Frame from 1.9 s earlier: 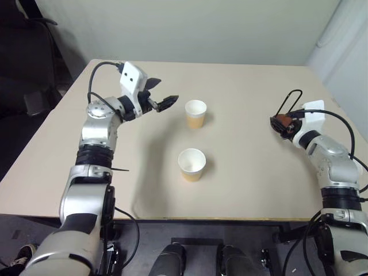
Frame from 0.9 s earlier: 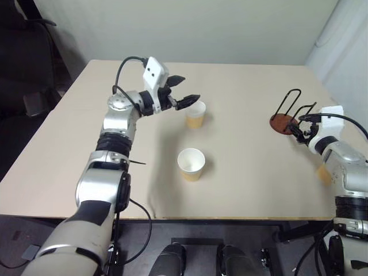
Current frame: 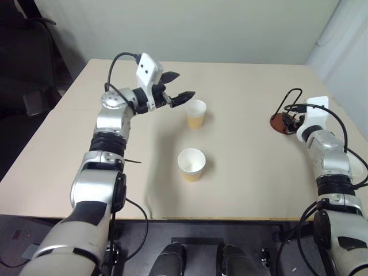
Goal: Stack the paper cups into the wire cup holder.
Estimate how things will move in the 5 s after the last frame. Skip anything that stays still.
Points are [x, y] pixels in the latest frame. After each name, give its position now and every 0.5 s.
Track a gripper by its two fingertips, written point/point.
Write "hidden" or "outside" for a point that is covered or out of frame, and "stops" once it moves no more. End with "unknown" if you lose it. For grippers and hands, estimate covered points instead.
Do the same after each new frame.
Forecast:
wire cup holder with wooden base: [291, 114] [290, 110] [286, 113] [266, 127] [248, 131] [240, 135] stops
left gripper: [195, 92]/[180, 74] [197, 93]/[181, 75] [198, 93]/[183, 76] [199, 92]/[185, 74] [200, 92]/[186, 74] [200, 93]/[186, 74] [200, 93]/[186, 74] [199, 99]/[188, 79] [197, 99]/[186, 76] [192, 108]/[185, 83] [189, 113]/[183, 88]
right gripper: [283, 113]/[298, 109] [289, 112]/[296, 108] [285, 113]/[292, 110] [271, 124]/[277, 121] [254, 131]/[259, 128] [244, 142]/[251, 136] [239, 156]/[251, 142] [255, 145]/[271, 130] [254, 122]/[272, 101] [250, 116]/[266, 91] [254, 119]/[269, 93]

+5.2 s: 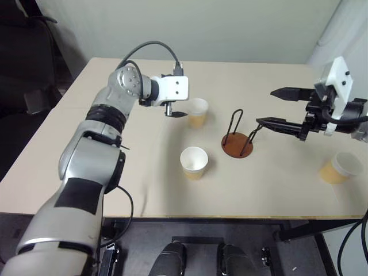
paper cup: [198, 113] [198, 113] [198, 113] [196, 113] [188, 113] [193, 101] [218, 84] [245, 88] [245, 102] [246, 104] [247, 112]
left gripper: [188, 114]/[183, 90] [184, 113]/[181, 89] [188, 119]/[186, 95] [189, 123]/[188, 103] [189, 119]/[190, 114] [191, 108]/[193, 105] [213, 95]/[215, 92] [237, 99]/[239, 95] [238, 111]/[240, 108] [238, 113]/[241, 110] [239, 115]/[243, 108]
right gripper: [256, 120]/[270, 93] [260, 121]/[273, 95] [261, 122]/[274, 96] [261, 123]/[274, 97] [263, 126]/[276, 100] [274, 139]/[284, 113] [281, 144]/[290, 118] [284, 147]/[292, 121] [284, 150]/[293, 124] stops

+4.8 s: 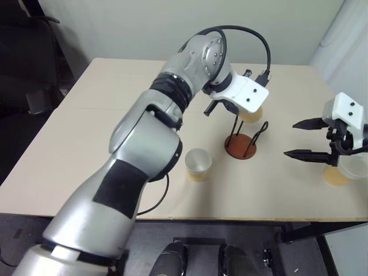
paper cup: [247, 106] [247, 120] [246, 135] stops
paper cup: [346, 169] [346, 169] [346, 169] [346, 169] [346, 169] [345, 167] [343, 167] [344, 168] [340, 174] [334, 147] [301, 127]
left gripper: [239, 114]/[242, 111] [240, 115]/[245, 103] [240, 115]/[247, 95] [234, 109]/[237, 85] [231, 120]/[235, 98] [230, 132]/[236, 109] [228, 134]/[235, 111] [222, 132]/[229, 109] [207, 122]/[210, 100] [200, 120]/[202, 98] [197, 119]/[199, 98]
right gripper: [283, 153]/[292, 126] [285, 152]/[294, 126] [286, 152]/[295, 126] [284, 148]/[295, 123] [300, 158]/[311, 135] [331, 177]/[341, 153] [344, 186]/[354, 162] [336, 187]/[345, 166] [336, 181]/[340, 175] [331, 155]/[336, 150] [299, 136]/[304, 129]

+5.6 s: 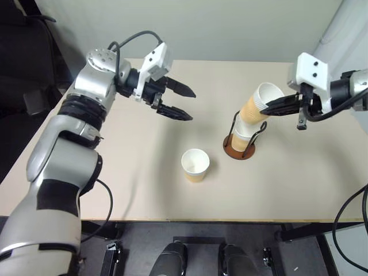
paper cup: [262, 103] [256, 114] [250, 124] [248, 131] stops
paper cup: [195, 165] [195, 165] [195, 165] [195, 165] [195, 165] [195, 165] [195, 165] [197, 164] [197, 165] [192, 163] [182, 151]
left gripper: [193, 119]/[196, 97] [193, 120]/[196, 97] [193, 120]/[196, 97] [194, 122]/[199, 100] [199, 131]/[208, 109] [202, 140]/[214, 120] [201, 151]/[214, 133] [193, 161]/[208, 145] [197, 163]/[210, 148] [196, 161]/[203, 151] [191, 147]/[193, 143]
right gripper: [260, 112]/[266, 104] [253, 120]/[257, 108] [247, 126]/[249, 110] [250, 122]/[253, 104] [274, 124]/[278, 104] [293, 124]/[298, 102] [296, 124]/[301, 102] [295, 125]/[299, 103] [293, 127]/[297, 105] [291, 129]/[295, 108] [289, 127]/[292, 107]

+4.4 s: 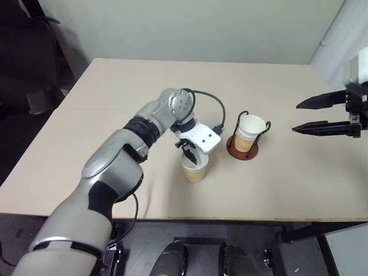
paper cup: [194, 166] [183, 152] [179, 147] [178, 148] [177, 150] [202, 115] [220, 103] [234, 100] [242, 103] [245, 111] [247, 115]
left gripper: [197, 164]/[205, 152] [192, 148]/[194, 144] [187, 141]/[190, 138] [186, 143]/[188, 140] [185, 145]/[187, 141] [211, 109]/[213, 105] [230, 96]/[232, 92] [244, 94]/[247, 90] [252, 96]/[254, 92] [253, 104]/[255, 100] [255, 107]/[257, 103]
right gripper: [292, 129]/[296, 108] [288, 129]/[291, 109] [291, 120]/[296, 101] [293, 107]/[298, 86] [294, 94]/[301, 71] [292, 94]/[299, 71] [298, 93]/[305, 70] [307, 94]/[314, 71] [310, 98]/[316, 74] stops

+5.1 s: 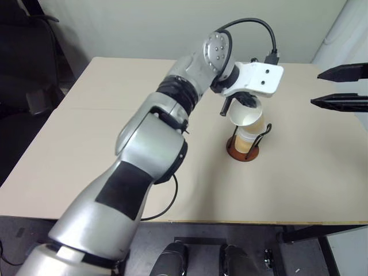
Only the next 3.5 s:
paper cup: [248, 116] [246, 121] [248, 119] [251, 114] [252, 118] [251, 126] stops
left gripper: [255, 108]/[258, 103] [249, 120]/[251, 114] [252, 114]/[256, 97] [254, 106]/[257, 88] [260, 106]/[263, 87] [257, 102]/[258, 78] [222, 82]/[216, 62] [193, 66]/[181, 53]
right gripper: [311, 101]/[317, 77] [311, 102]/[317, 78] [310, 103]/[318, 80] [310, 104]/[318, 81] [312, 104]/[319, 81] [310, 107]/[318, 84] [298, 113]/[306, 92] [288, 118]/[296, 101]

